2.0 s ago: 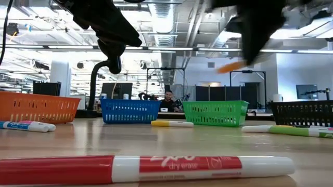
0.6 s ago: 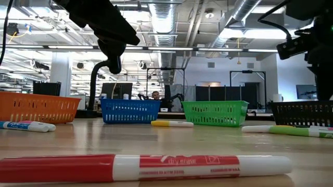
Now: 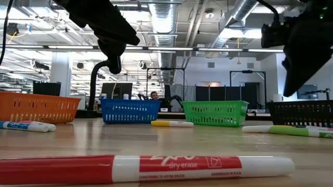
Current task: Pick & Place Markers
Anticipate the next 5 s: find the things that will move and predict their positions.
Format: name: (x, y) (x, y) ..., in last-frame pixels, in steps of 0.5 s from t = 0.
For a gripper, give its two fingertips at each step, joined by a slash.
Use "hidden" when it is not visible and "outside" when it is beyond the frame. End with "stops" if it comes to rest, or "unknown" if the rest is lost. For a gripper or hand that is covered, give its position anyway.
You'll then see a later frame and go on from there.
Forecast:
yellow marker: (268, 129) (268, 129) (268, 129) (281, 128) (286, 128) (290, 128) (290, 128) (290, 128) (291, 128) (290, 98) (315, 83)
robot's left gripper: (138, 42)/(134, 36) (138, 42)/(134, 36) (138, 42)/(134, 36) (138, 42)/(134, 36) (138, 42)/(134, 36) (138, 42)/(134, 36) (137, 42)/(134, 36) (137, 42)/(134, 36) (137, 42)/(134, 36) (137, 42)/(134, 36) (131, 54)/(127, 49)
robot's right gripper: (287, 96)/(286, 97) (290, 95)/(289, 98) (256, 115)/(252, 114) (260, 142)/(254, 138) (252, 132)/(251, 131) (237, 108)/(237, 108) (273, 115)/(269, 113) (277, 128)/(275, 125) (279, 134)/(277, 132) (259, 103)/(258, 103) (303, 86)/(302, 86)

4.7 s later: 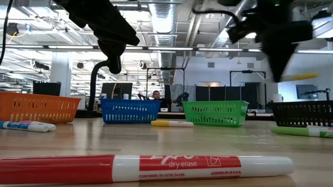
yellow marker: (289, 78) (318, 93) (323, 109) hidden hidden hidden hidden hidden hidden hidden hidden
pink marker: (37, 126) (37, 126) (37, 126) (37, 126) (37, 125) (46, 122) (87, 106) (116, 83) (129, 71) (130, 69) (146, 67)
blue marker: (17, 126) (17, 126) (17, 126) (15, 126) (11, 126) (8, 126) stops
robot's left gripper: (137, 42)/(134, 36) (130, 56)/(126, 51) (138, 61)/(137, 57) (67, 109)/(58, 108) (39, 116)/(27, 117) (44, 127)/(32, 130) (72, 114)/(71, 115) (121, 79)/(121, 79) (125, 75)/(124, 75) (126, 74)/(126, 74) (127, 72)/(127, 71)
robot's right gripper: (275, 82)/(275, 82) (315, 98)/(315, 97) (315, 101)/(313, 100) (231, 57)/(232, 58) (201, 41)/(202, 43) (202, 41)/(202, 44) (182, 49)/(184, 51) (149, 75)/(151, 78) (136, 64)/(137, 67) (136, 62)/(136, 64) (139, 69)/(139, 70)

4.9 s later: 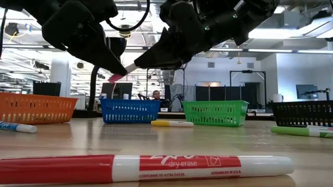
pink marker: (130, 69) (209, 59) (282, 59) (318, 79) (317, 99) hidden hidden hidden hidden hidden hidden
yellow marker: (172, 124) (172, 124) (172, 124) (172, 124) (172, 124) (172, 124) (172, 124) (172, 124) (172, 124) (172, 123) (176, 113)
robot's left gripper: (126, 73)/(126, 73) (128, 72)/(127, 71) (128, 71)/(128, 70) (129, 70)/(128, 69) (129, 70)/(129, 69) (134, 66)/(135, 64) (135, 65)/(135, 63) (135, 65)/(135, 63) (135, 65)/(135, 63) (134, 67)/(134, 65) (134, 67)/(134, 65)
robot's right gripper: (136, 64)/(137, 65) (184, 60)/(184, 61) (291, 52)/(293, 52) (326, 69)/(328, 69) (310, 75)/(318, 72) (241, 68)/(243, 68) (197, 49)/(200, 52) (186, 61)/(188, 62) (162, 114)/(164, 113) (166, 125)/(167, 124) (164, 115)/(165, 115)

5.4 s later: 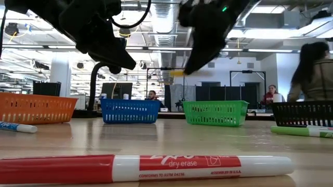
yellow marker: (191, 73) (261, 56) (318, 86) (321, 101) (323, 113) hidden hidden hidden hidden hidden hidden
robot's right gripper: (184, 75)/(185, 75) (253, 59)/(253, 59) (317, 88)/(317, 87) (321, 102)/(321, 100) (327, 105)/(328, 102) (325, 107)/(327, 100) (325, 107)/(326, 100) (327, 90)/(327, 87) outside outside outside

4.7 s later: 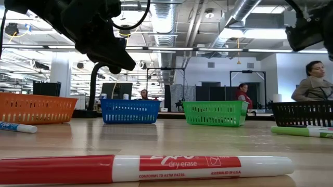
black marker: (314, 129) (314, 129) (314, 129) (314, 129) (314, 129) (314, 129) (314, 129) (297, 118) (294, 89) (311, 80) (318, 104)
robot's right gripper: outside outside outside (327, 103)/(328, 103) (307, 108)/(312, 106) (328, 135)/(329, 129) (326, 139)/(323, 136) (314, 133)/(313, 132) (298, 84)/(297, 83) (319, 77)/(318, 76) (326, 109)/(325, 108)

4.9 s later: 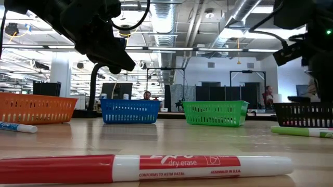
black marker: (317, 101) (318, 114) hidden hidden hidden hidden hidden hidden hidden hidden hidden
blue marker: (8, 126) (8, 126) (8, 126) (8, 126) (5, 126) (3, 126) (1, 128) (63, 101) (121, 73) (139, 63) (140, 61)
robot's left gripper: (133, 68)/(133, 66) (128, 72)/(127, 69) (79, 92)/(71, 91) (47, 113)/(28, 114) (41, 126)/(22, 129) (6, 95)/outside (2, 132)/outside (76, 95)/(74, 95) (126, 81)/(125, 81) (143, 61)/(143, 61) (144, 59)/(144, 59)
robot's right gripper: (327, 104)/(326, 103) (328, 110)/(327, 107) (291, 77)/(290, 77) (221, 47)/(221, 51) (206, 66)/(205, 67) (204, 66)/(203, 67) (202, 64)/(201, 66) (181, 47)/(182, 51) (176, 45)/(178, 49) (169, 41)/(171, 46) (146, 53)/(148, 56)

